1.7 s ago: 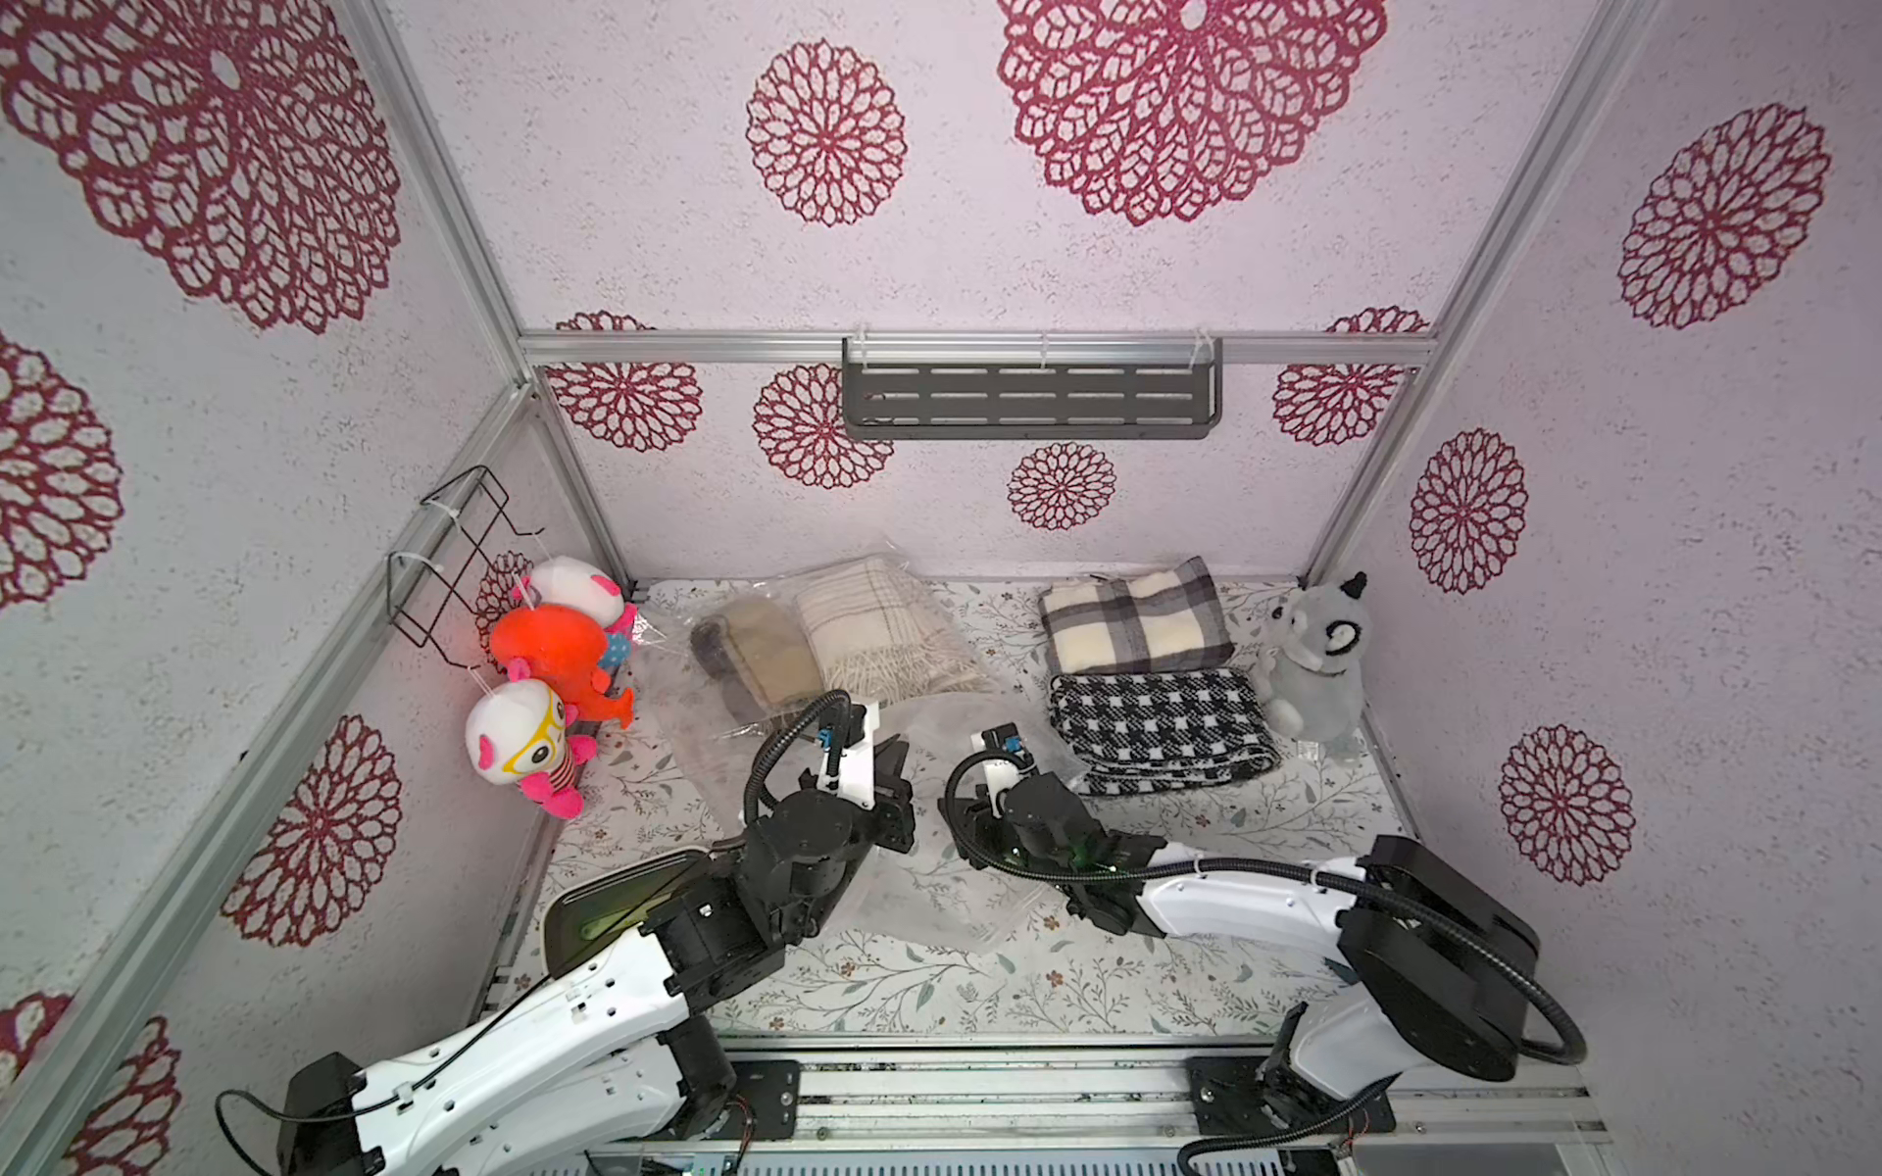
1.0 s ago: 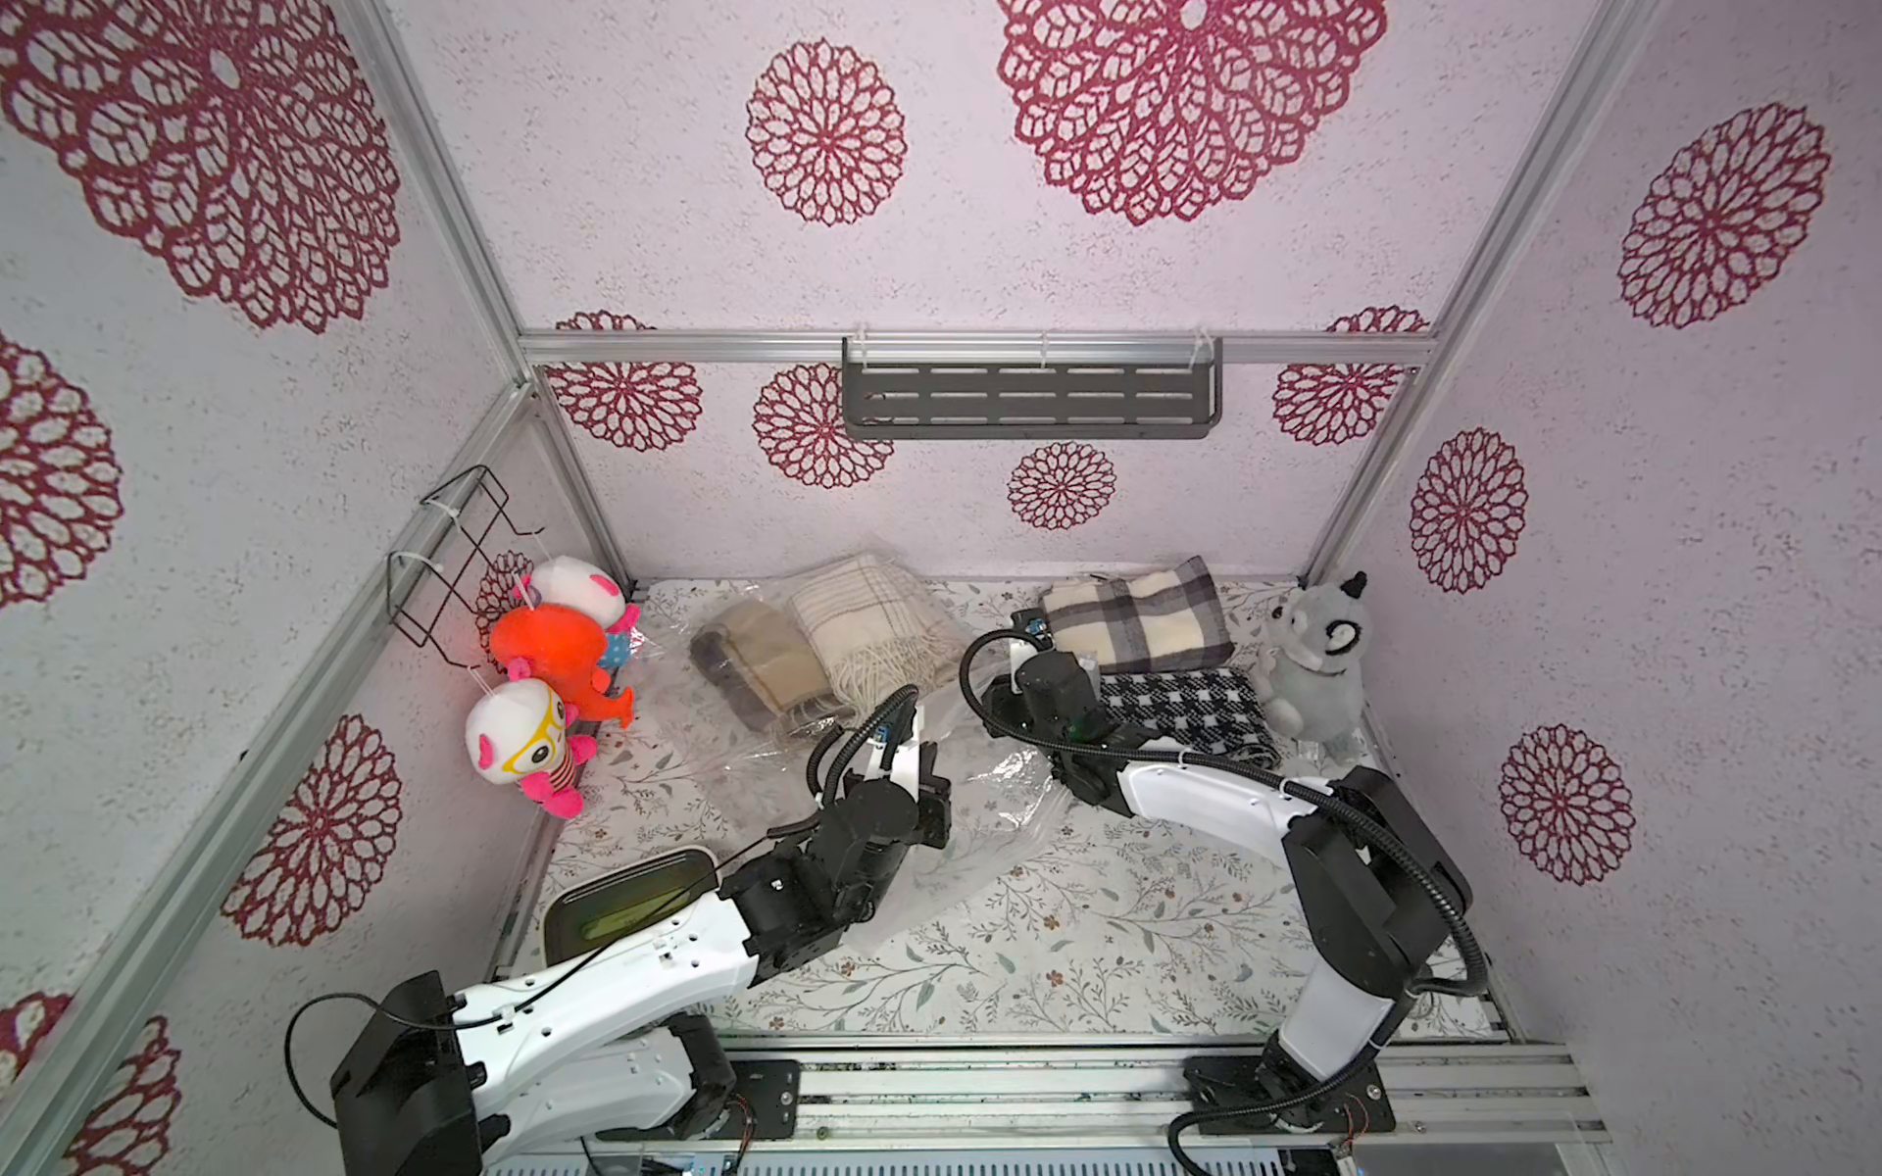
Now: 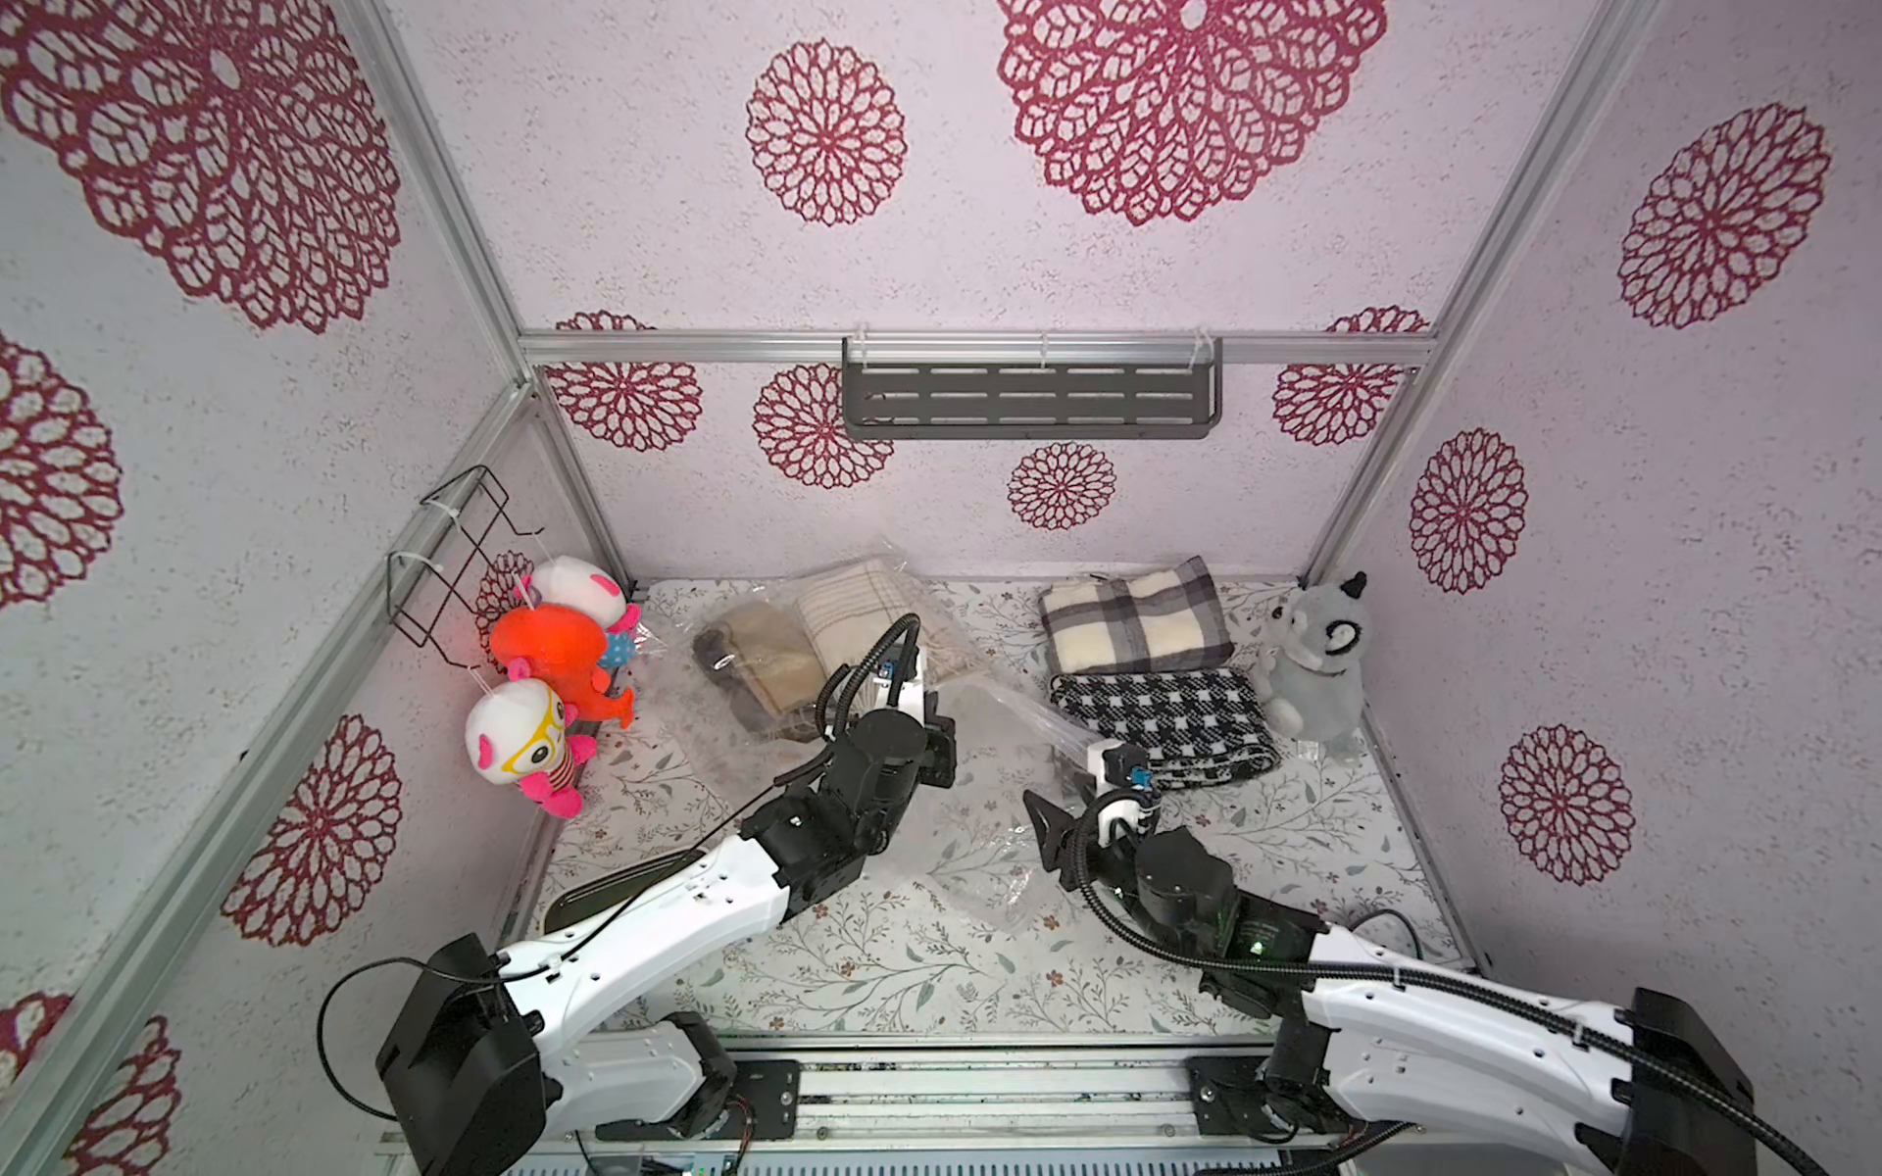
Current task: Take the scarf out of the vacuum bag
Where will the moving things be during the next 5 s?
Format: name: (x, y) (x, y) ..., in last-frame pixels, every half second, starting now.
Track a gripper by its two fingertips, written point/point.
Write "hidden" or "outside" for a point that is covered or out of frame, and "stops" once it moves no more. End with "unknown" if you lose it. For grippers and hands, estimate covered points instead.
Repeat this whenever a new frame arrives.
cream plaid fringed scarf: (870, 626) (869, 625) (868, 624) (866, 623) (863, 623) (857, 623) (856, 623) (853, 621) (857, 642) (866, 668) (889, 726)
robot's left gripper: (931, 697)/(933, 698) (963, 692)/(965, 693) (954, 685)/(956, 686) (953, 687)/(955, 688) (954, 694)/(956, 694) (947, 697)/(949, 697) (949, 696)/(951, 697) (939, 694)/(941, 695) (944, 698)/(947, 699) (952, 697)/(954, 698) (957, 732)/(959, 733)
robot's right gripper: (1025, 797)/(1071, 780) (943, 771)/(972, 759) (932, 789)/(958, 779) (913, 726)/(948, 718) (878, 707)/(938, 695) (852, 687)/(912, 677) (869, 713)/(921, 704) (880, 702)/(889, 701) (908, 729)/(910, 728) (901, 767)/(903, 767) (925, 822)/(927, 822)

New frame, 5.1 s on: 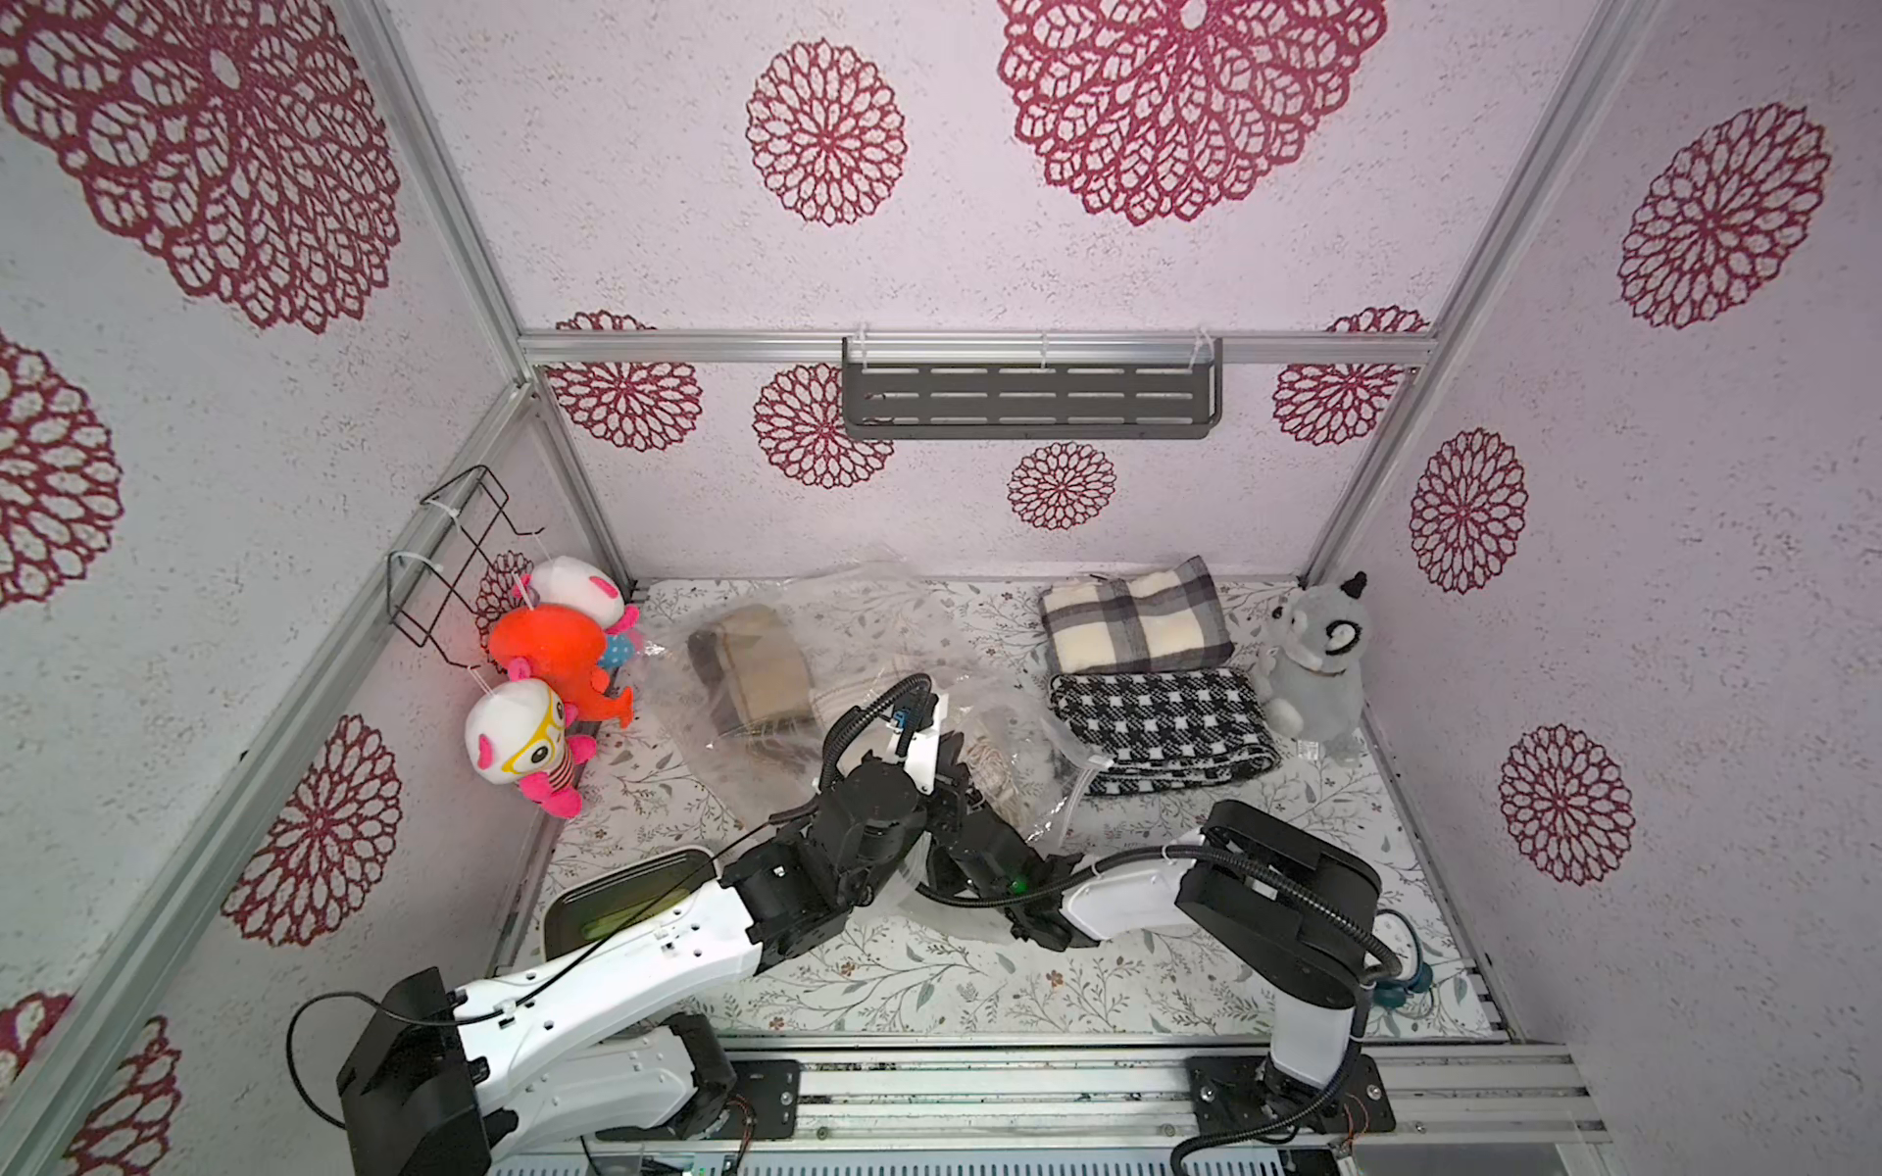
clear plastic vacuum bag: (870, 741) (870, 741) (868, 746) (862, 747) (860, 749) (859, 753) (859, 754) (859, 757) (856, 760) (853, 761) (833, 750)
cream plaid fringed scarf: (894, 738) (915, 766) (920, 787) (920, 797) (916, 793) (912, 788) (913, 792) (928, 823) (936, 834) (938, 829) (912, 826)
robot's left gripper: (957, 738)/(959, 739) (957, 747)/(960, 748) (951, 757)/(953, 758) (958, 741)/(960, 742) (966, 749)/(968, 749) (968, 760)/(970, 761) (960, 762)/(962, 763) (957, 771)/(959, 772) (961, 772)/(964, 772) (947, 764)/(950, 764) (911, 749)/(913, 749)
robot's right gripper: (929, 833)/(931, 832) (939, 857)/(949, 851) (943, 831)/(1001, 810) (959, 792)/(1022, 788) (953, 789)/(1010, 796) (949, 783)/(988, 790) (954, 794)/(964, 795) (978, 820)/(983, 820) (1015, 841)/(1020, 841) (966, 787)/(971, 786) (928, 783)/(957, 780)

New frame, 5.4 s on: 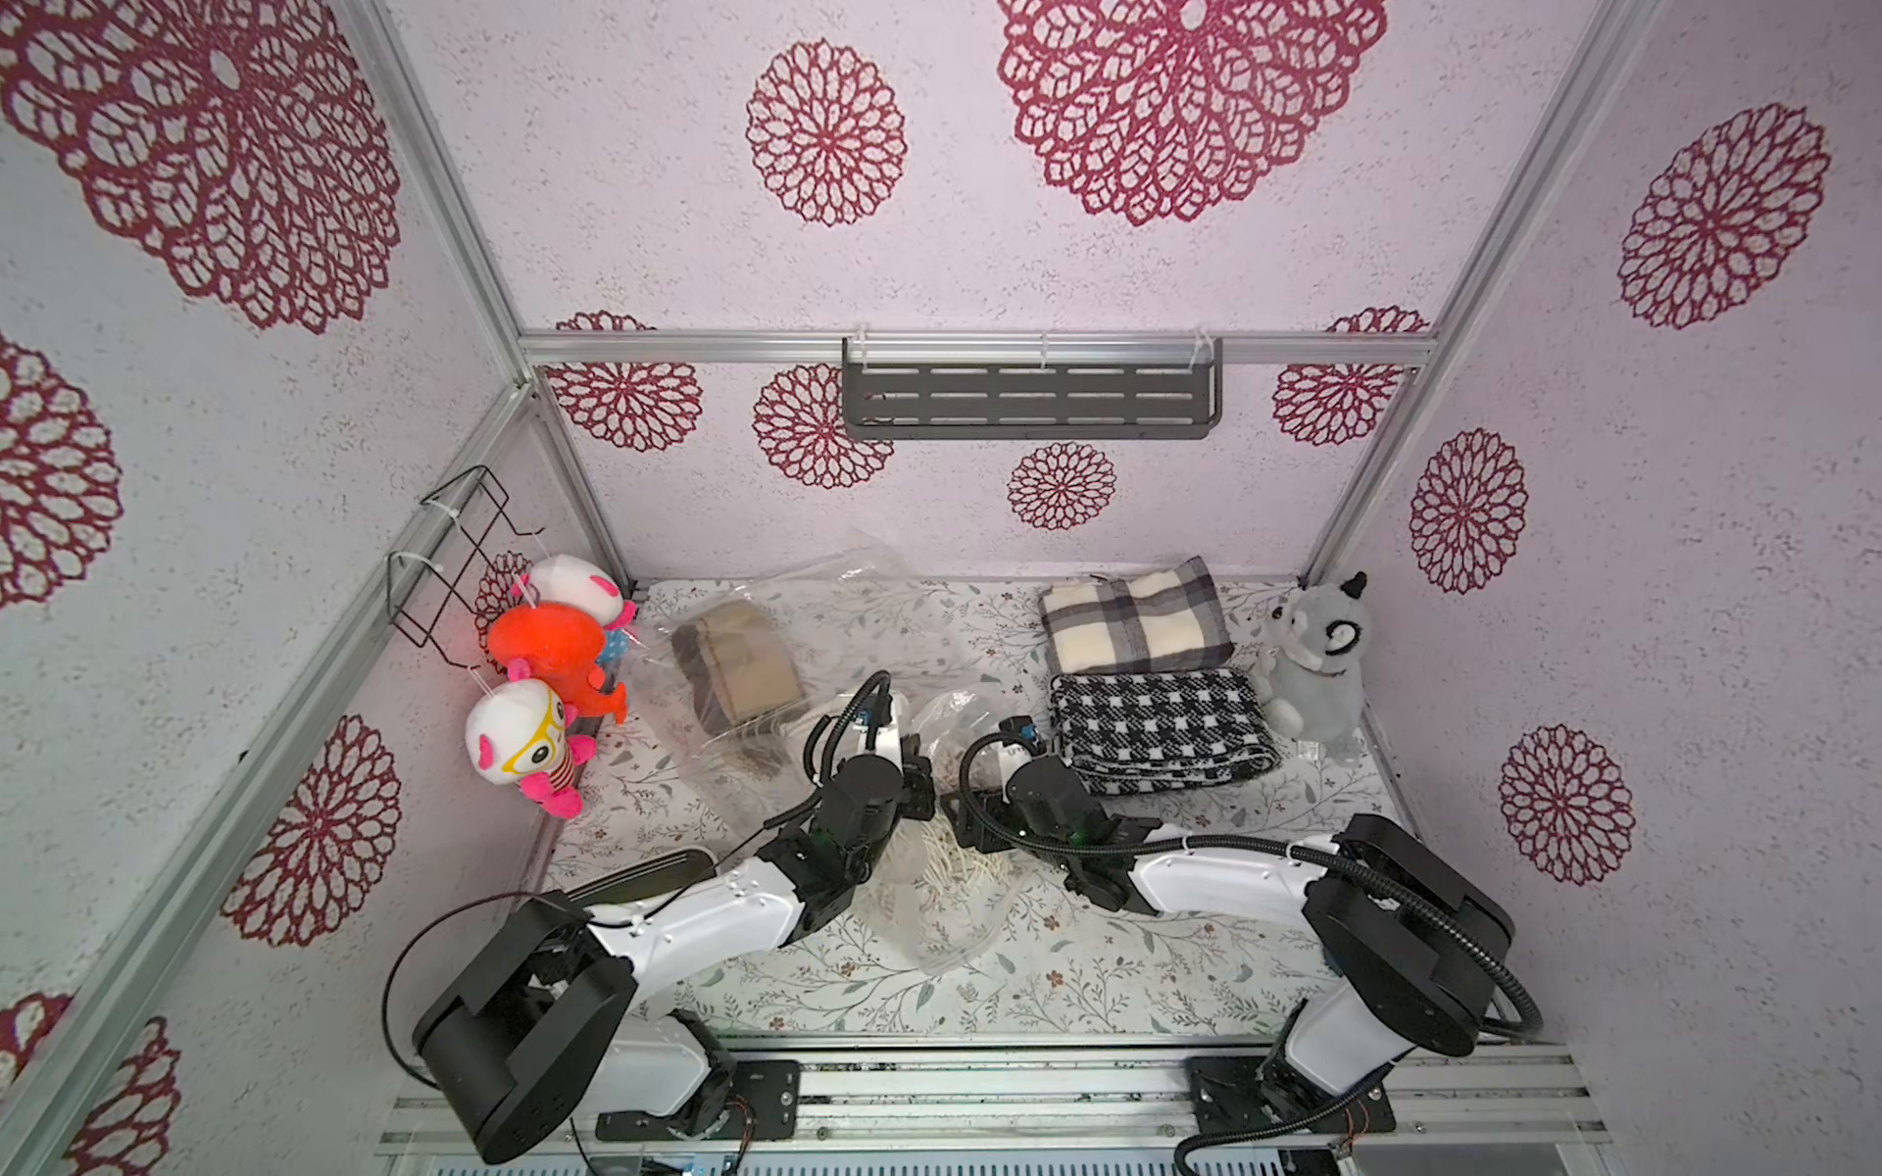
cream plaid fringed scarf: (914, 823) (906, 817) (898, 812) (899, 814) (919, 830) (944, 850) (1006, 853) (1047, 847) (1062, 838) (1078, 850) (1085, 856)
robot's right gripper: (945, 799)/(991, 793) (939, 803)/(998, 808) (915, 803)/(956, 806) (937, 813)/(941, 813) (958, 837)/(964, 836) (990, 827)/(996, 827) (1055, 822)/(1060, 821) (1112, 827)/(1118, 827) (1109, 804)/(1116, 804) (1159, 825)/(1166, 825) (1158, 775)/(1234, 792)

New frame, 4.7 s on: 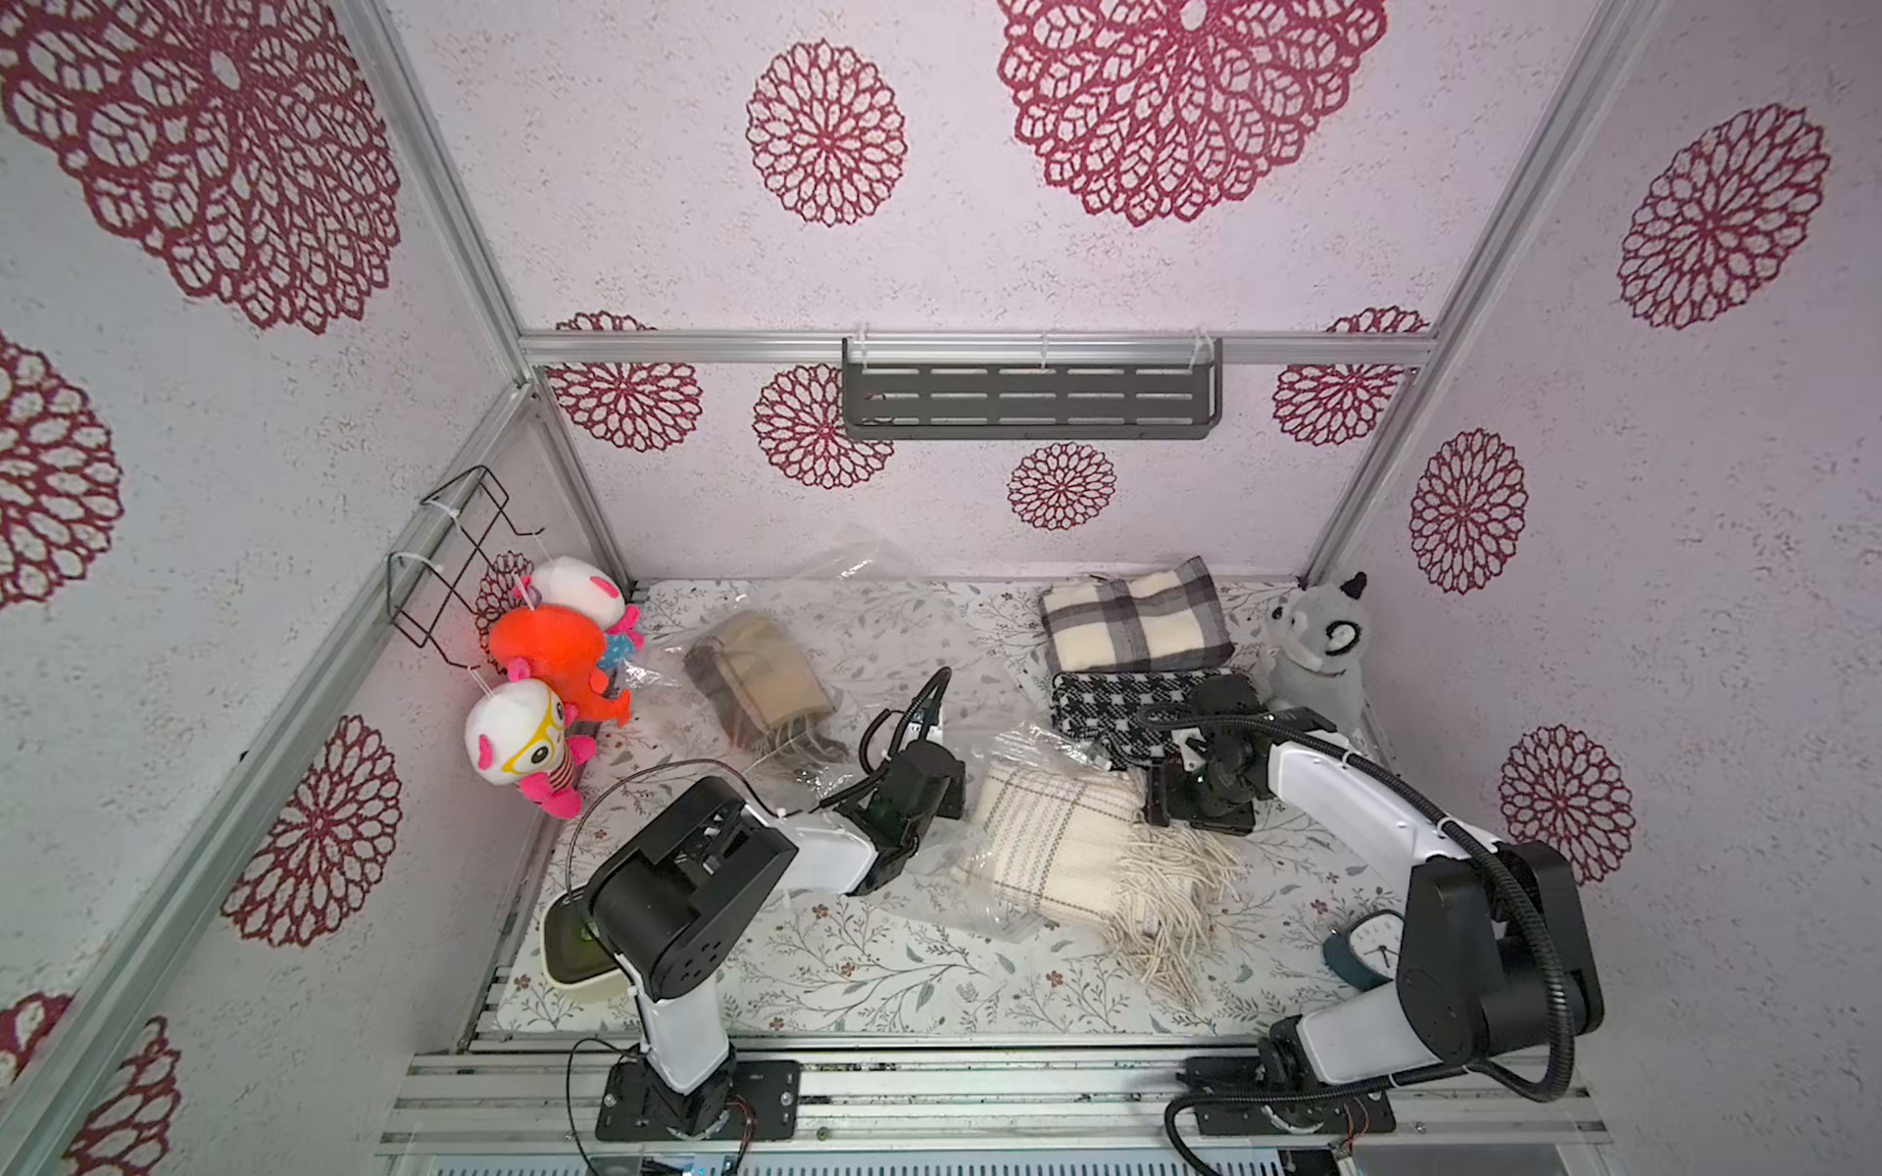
cream plaid fringed scarf: (1085, 856) (1085, 856) (1083, 856) (1102, 859) (1145, 864) (1184, 867) stops
robot's left gripper: (941, 755)/(943, 755) (950, 751)/(952, 752) (950, 758)/(952, 758) (944, 762)/(946, 762) (935, 762)/(937, 762) (930, 761)/(932, 761) (923, 739)/(925, 739) (913, 699)/(915, 699) (883, 679)/(885, 679) (823, 651)/(826, 651) (833, 684)/(835, 684)
robot's right gripper: (1145, 816)/(1198, 823) (1150, 797)/(1219, 823) (1121, 855)/(1183, 880) (1160, 854)/(1165, 856) (1238, 858)/(1244, 860) (1248, 837)/(1285, 844) (1231, 775)/(1289, 789) (1105, 841)/(1141, 850) (1132, 828)/(1166, 841) (1140, 824)/(1174, 837) (1091, 834)/(1124, 838)

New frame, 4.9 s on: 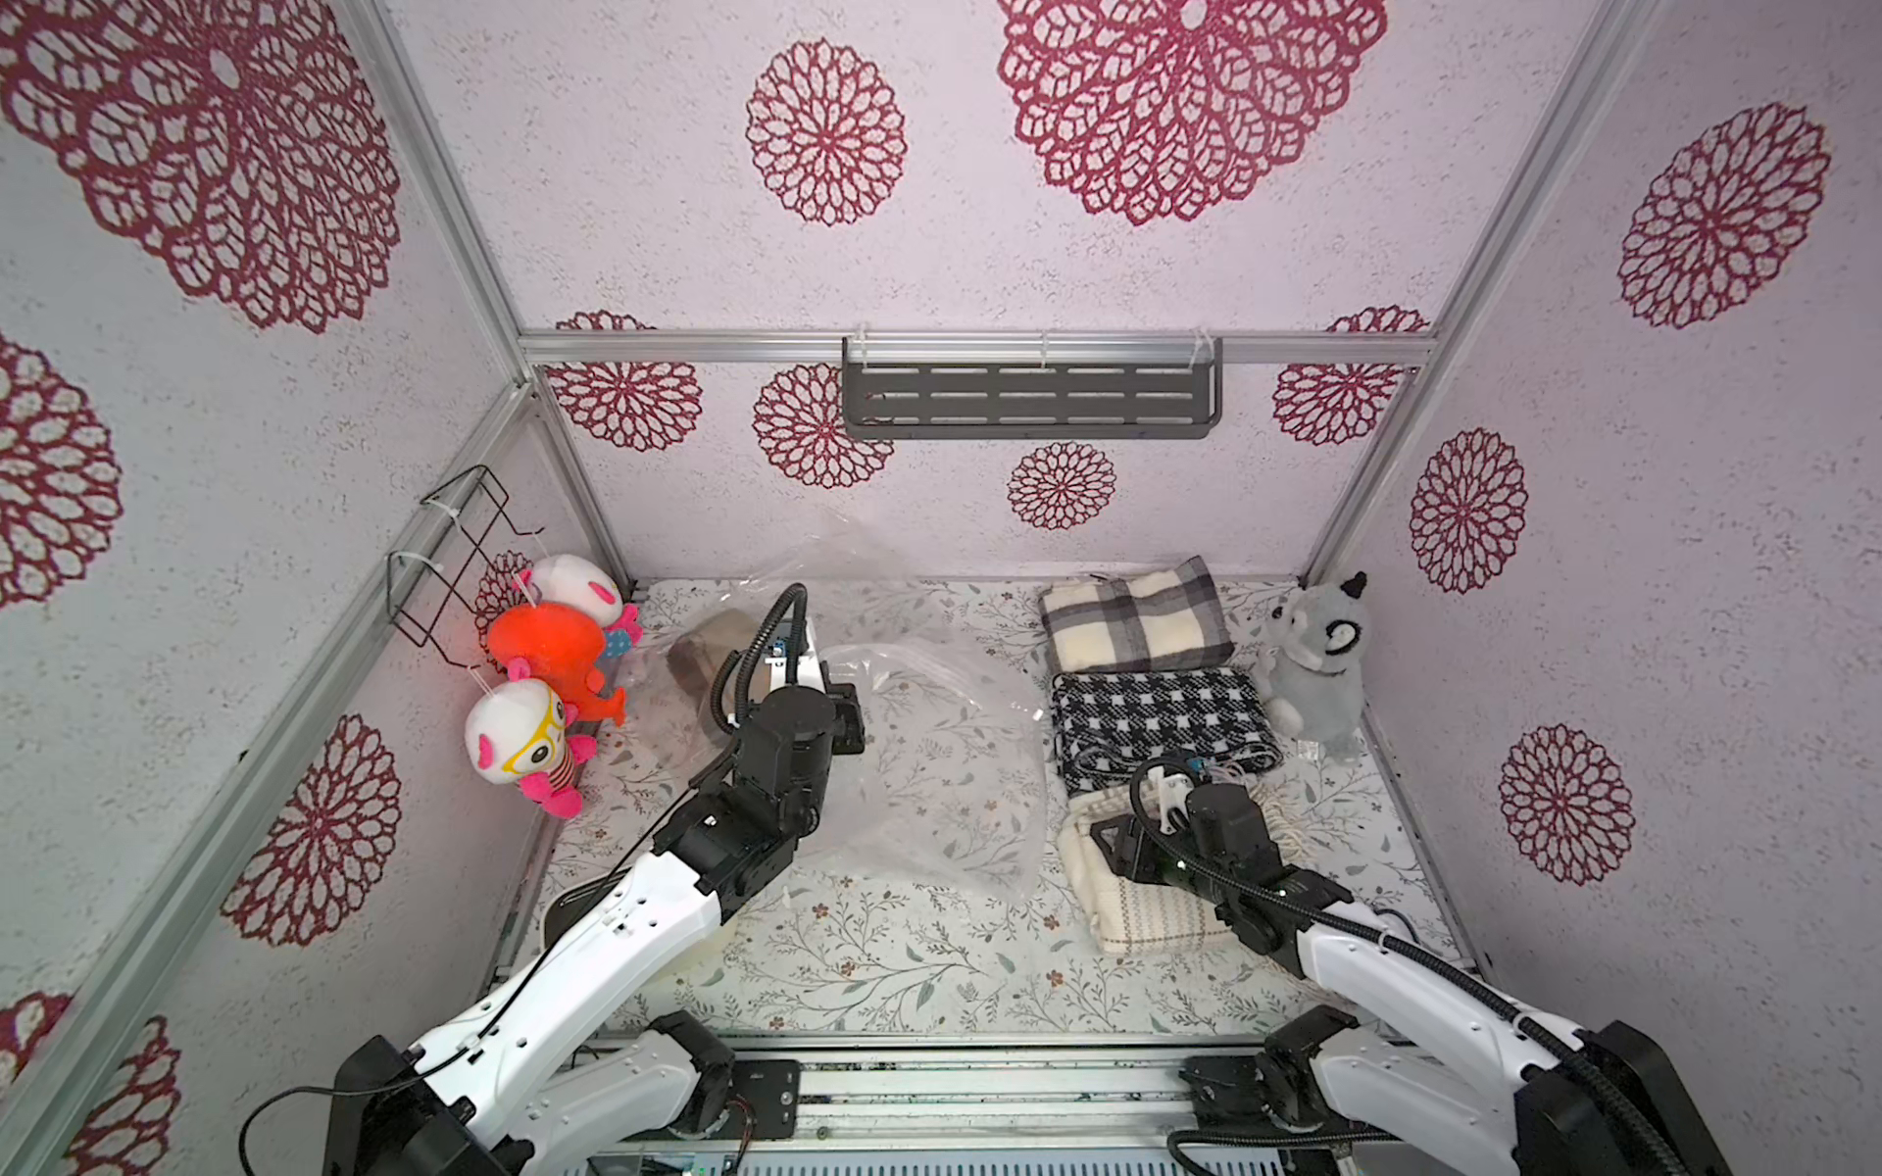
brown plaid scarf: (729, 673) (738, 678) (747, 684) (749, 684) (743, 682) (741, 682) (742, 682) (748, 683) (753, 687) (768, 697) (782, 707)
robot's left gripper: (822, 669)/(824, 668) (879, 721)/(881, 721) (941, 693)/(944, 694) (918, 699)/(921, 700) (919, 683)/(922, 684) (924, 687)/(926, 688) (945, 687)/(947, 687) (980, 704)/(983, 705) (947, 700)/(949, 701) (921, 687)/(924, 687) (897, 676)/(900, 676)
robot's right gripper: (1092, 831)/(1126, 835) (1092, 828)/(1126, 832) (1001, 849)/(1031, 837) (914, 787)/(936, 781) (843, 772)/(874, 766) (807, 732)/(842, 733) (789, 705)/(822, 709) (789, 706)/(804, 709) (806, 716)/(807, 716) (829, 738)/(830, 739) (841, 751)/(843, 751)

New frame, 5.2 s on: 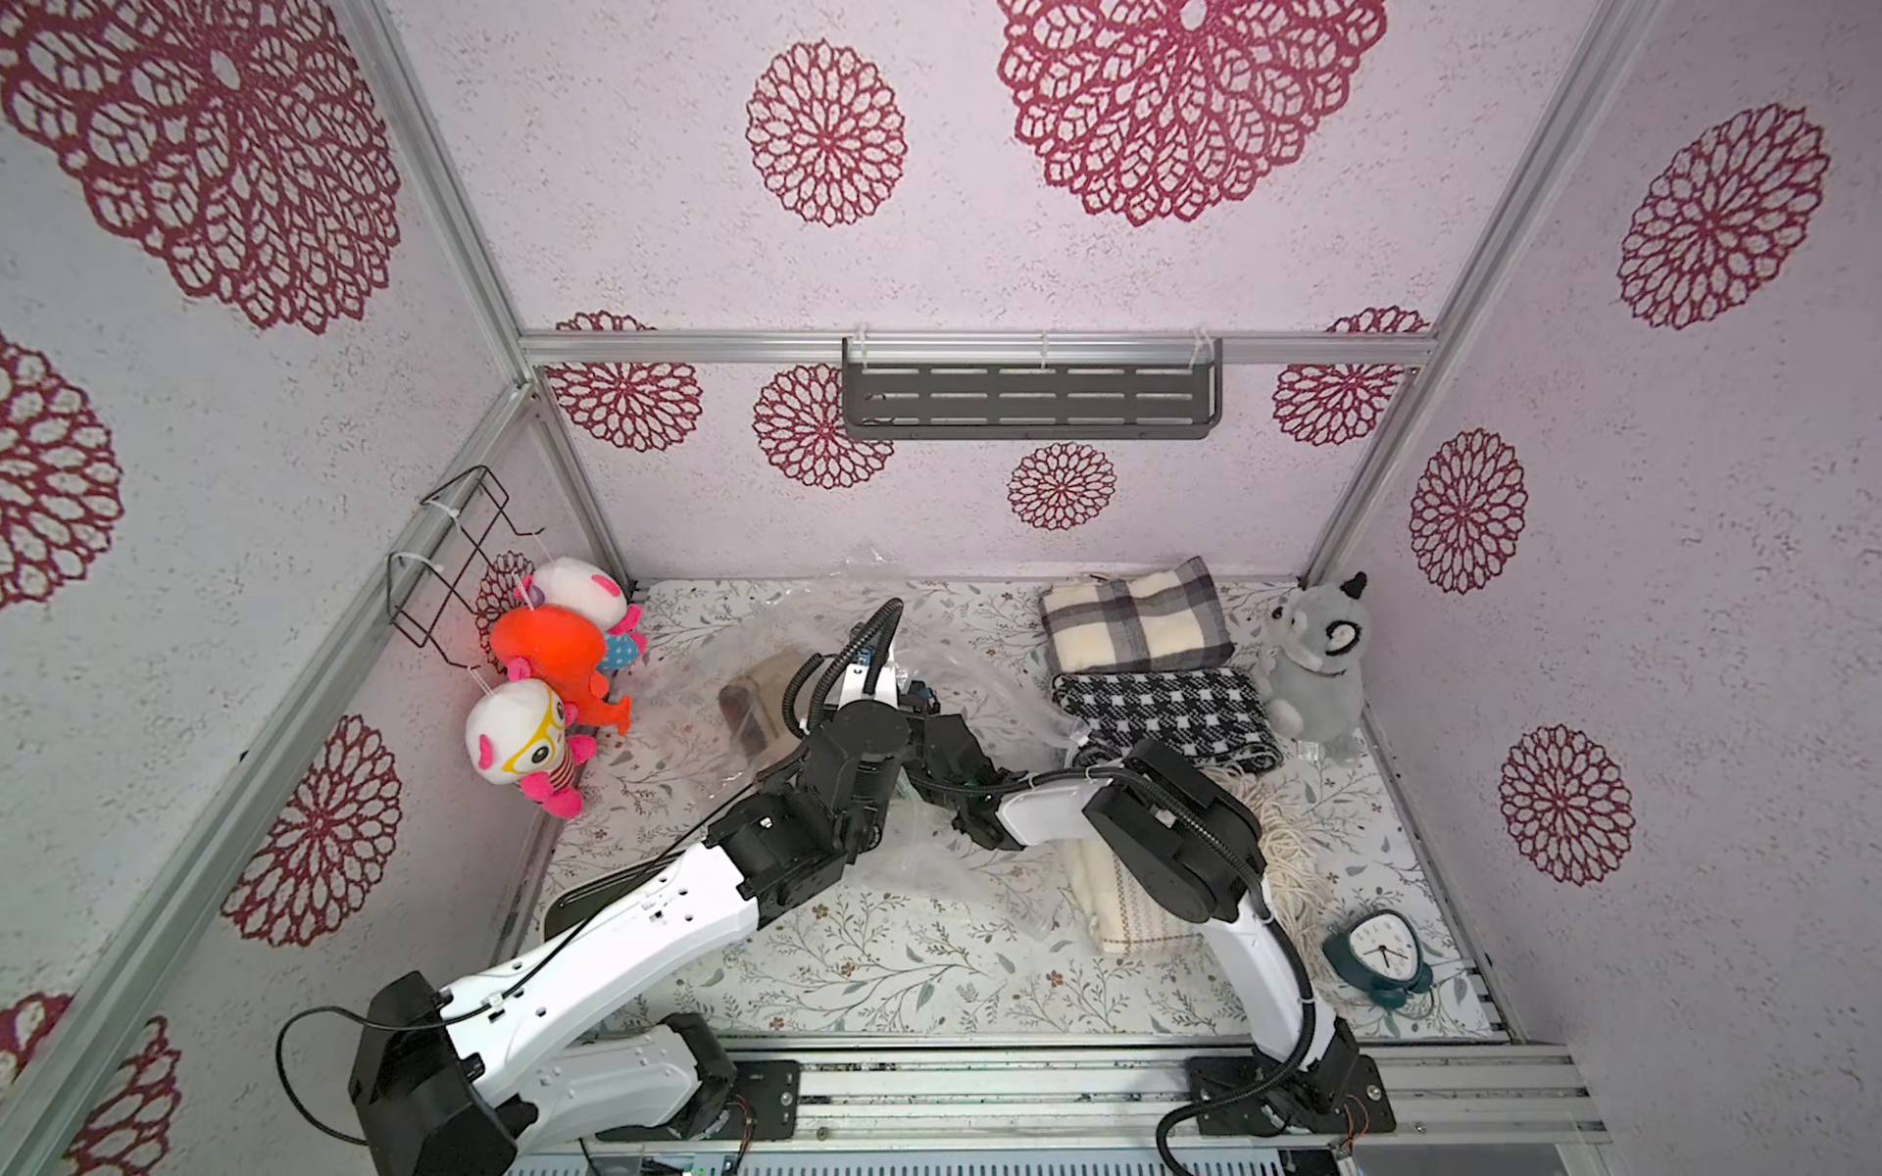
brown plaid scarf: (788, 711) (804, 722) (818, 732) (814, 728) (825, 739) (869, 771) (941, 814) (956, 832) (959, 843) (953, 847) (962, 858)
robot's left gripper: (884, 669)/(887, 669) (880, 665)/(883, 665) (907, 675)/(910, 675) (916, 680)/(918, 680) (902, 692)/(905, 692) (889, 685)/(892, 685) (898, 697)/(901, 697) (926, 731)/(929, 731) (932, 745)/(933, 746) stops
robot's right gripper: (850, 756)/(852, 756) (877, 768)/(878, 768) (863, 771)/(899, 767) (837, 771)/(873, 765) (856, 779)/(859, 779) (909, 808)/(912, 807) (963, 830)/(968, 828) (958, 826)/(1019, 817) (933, 834)/(990, 828) (927, 837)/(947, 835) (951, 840)/(956, 839)

